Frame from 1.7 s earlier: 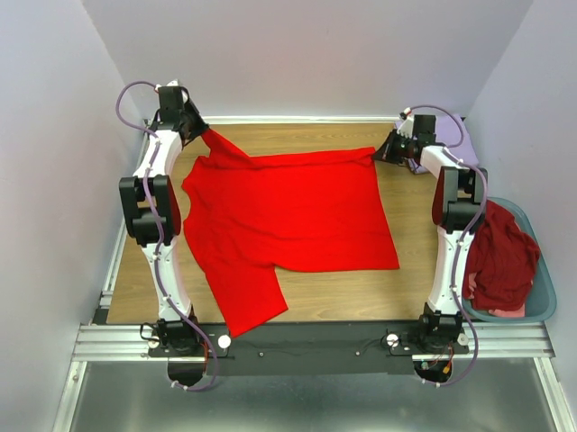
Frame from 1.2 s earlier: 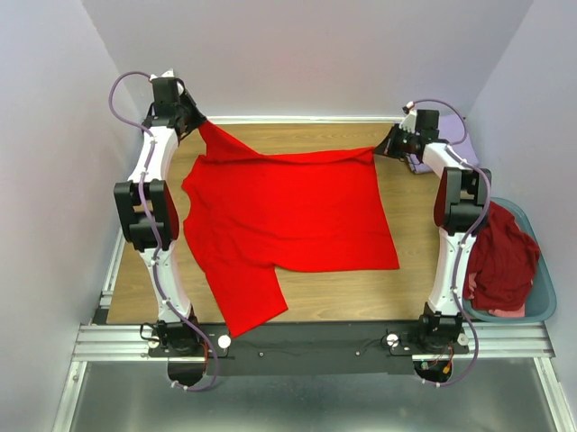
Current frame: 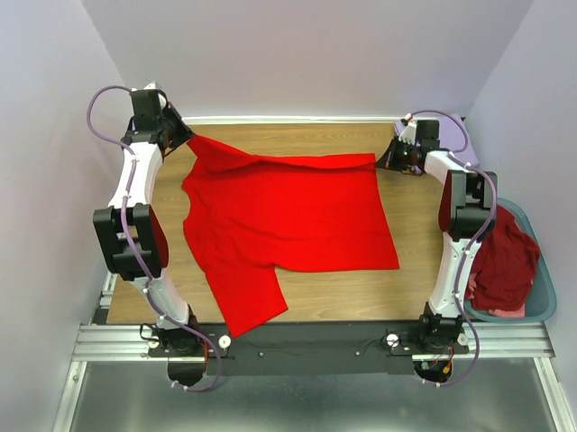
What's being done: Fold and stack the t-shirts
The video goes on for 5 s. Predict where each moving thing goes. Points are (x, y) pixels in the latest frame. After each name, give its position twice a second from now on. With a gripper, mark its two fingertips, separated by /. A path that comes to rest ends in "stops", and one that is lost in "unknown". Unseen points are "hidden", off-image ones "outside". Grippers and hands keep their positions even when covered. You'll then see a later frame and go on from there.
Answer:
robot's left gripper: (193, 133)/(193, 133) (191, 140)/(191, 140) (188, 153)/(188, 153) (188, 182)/(188, 182) (188, 197)/(188, 197) (190, 205)/(190, 205) (191, 207)/(191, 207) (192, 207)/(192, 207) (191, 204)/(191, 204) (203, 169)/(203, 169) (212, 154)/(212, 154)
robot's right gripper: (376, 166)/(376, 166) (377, 168)/(377, 168) (380, 166)/(380, 166) (380, 183)/(380, 183) (380, 184)/(380, 184) (379, 189)/(383, 190) (370, 163)/(374, 166) (366, 195)/(368, 197) (362, 177)/(365, 179) (292, 184)/(295, 183) (258, 202)/(262, 202)

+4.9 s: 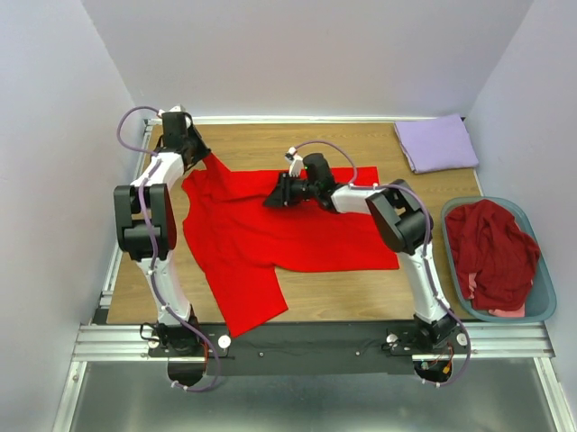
robot's left gripper: (209, 151)/(209, 151) (216, 159)/(216, 159) (216, 160)/(216, 160) (216, 161)/(216, 161) (215, 161)/(215, 161) (211, 165)/(211, 165) (206, 187)/(206, 187) (204, 200)/(204, 200) (209, 189)/(209, 189) stops
robot's right gripper: (263, 204)/(267, 204) (245, 202)/(251, 203) (238, 196)/(244, 199) (240, 193)/(243, 196) (238, 195)/(238, 195) (242, 200)/(242, 200) (241, 202)/(241, 202) (256, 205)/(256, 205) (260, 194)/(261, 195) (257, 207)/(261, 209) (251, 204)/(257, 206)

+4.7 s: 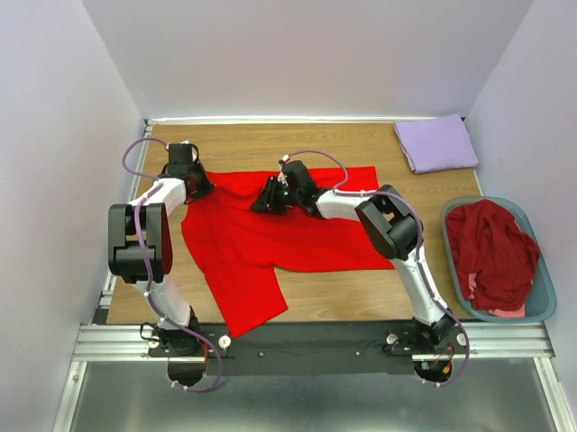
bright red t-shirt: (280, 231) (280, 231) (280, 231) (280, 231) (280, 232) (280, 232) (280, 232) (281, 228) (284, 221) stops
robot's left gripper: (212, 189)/(212, 189) (212, 189)/(212, 189) (209, 189)/(209, 189) (203, 208)/(203, 208) (207, 235)/(207, 235) (201, 235)/(210, 227) (186, 187)/(195, 180) (191, 182)/(191, 182) (194, 172)/(195, 171) (179, 154)/(193, 145) (188, 233)/(202, 225)
robot's right gripper: (252, 208)/(257, 210) (251, 203)/(255, 204) (255, 208)/(255, 208) (256, 216)/(256, 216) (263, 235)/(263, 235) (286, 204)/(293, 206) (359, 172)/(364, 175) (360, 175)/(363, 178) (373, 165)/(378, 168) (387, 156)/(395, 160) (378, 221)/(389, 226)

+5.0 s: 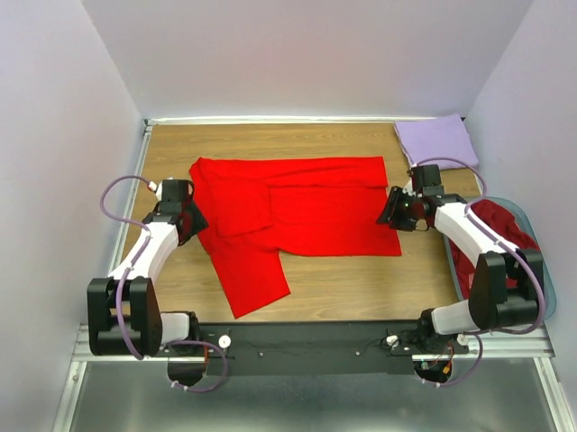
bright red t-shirt: (285, 218) (285, 218) (285, 218) (285, 218) (285, 218) (285, 218) (284, 217) (281, 211) (282, 202) (282, 194) (281, 193)
robot's left gripper: (188, 233)/(202, 225) (199, 245)/(210, 240) (199, 249)/(209, 245) (204, 250)/(208, 248) (207, 248)/(207, 248) (209, 247)/(209, 247) (207, 246)/(207, 246) (202, 221)/(202, 221) (201, 196)/(201, 196) (203, 190)/(203, 190) (202, 190)/(202, 190)
robot's right gripper: (378, 221)/(389, 226) (382, 227)/(394, 231) (386, 226)/(398, 230) (386, 234)/(399, 239) (390, 240)/(402, 245) (392, 250)/(403, 254) (397, 252)/(397, 252) (396, 220)/(396, 220) (392, 207)/(392, 207) (391, 196)/(391, 196) (388, 197)/(388, 197)

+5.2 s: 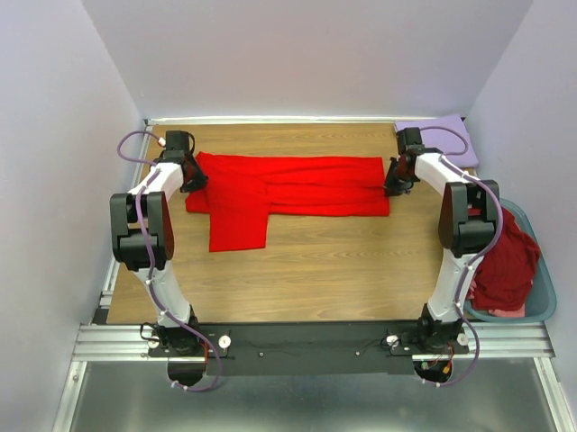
bright red t-shirt: (280, 193) (280, 193) (280, 193) (282, 191) (286, 185) (286, 185) (286, 186) (288, 186) (292, 199) (294, 218) (295, 221)
robot's left gripper: (201, 187)/(203, 186) (191, 187)/(207, 178) (228, 241)/(244, 238) (237, 233)/(237, 233) (237, 156)/(237, 156) (233, 148)/(244, 147) (211, 148)/(226, 143) (200, 199)/(203, 198) (200, 227)/(202, 226) (200, 213)/(210, 207) (224, 195)/(232, 191)
robot's right gripper: (387, 195)/(387, 195) (381, 183)/(399, 189) (382, 202)/(401, 209) (381, 208)/(400, 215) (376, 209)/(393, 216) (372, 201)/(389, 207) (367, 193)/(381, 199) (365, 197)/(373, 203) (380, 229)/(388, 238) (330, 198)/(341, 198) (259, 198)/(266, 194)

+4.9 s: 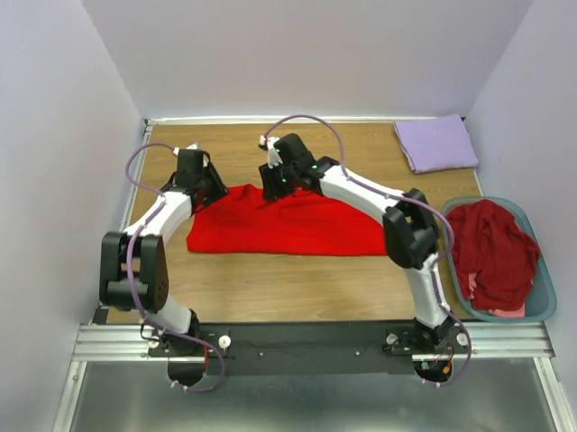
robot's left gripper: (220, 195)/(228, 191) (226, 206)/(234, 202) (225, 204)/(233, 200) (228, 191)/(233, 188) (232, 194)/(235, 192) (234, 193)/(234, 193) (228, 178)/(228, 178) stops
robot's right gripper: (265, 197)/(272, 193) (255, 206)/(261, 202) (254, 207)/(261, 202) (254, 208)/(261, 203) (253, 208)/(260, 203) (251, 210)/(258, 205) (256, 206)/(258, 205) (253, 204)/(259, 200) (249, 206)/(253, 203) (251, 211)/(254, 209) (254, 209)/(255, 207)

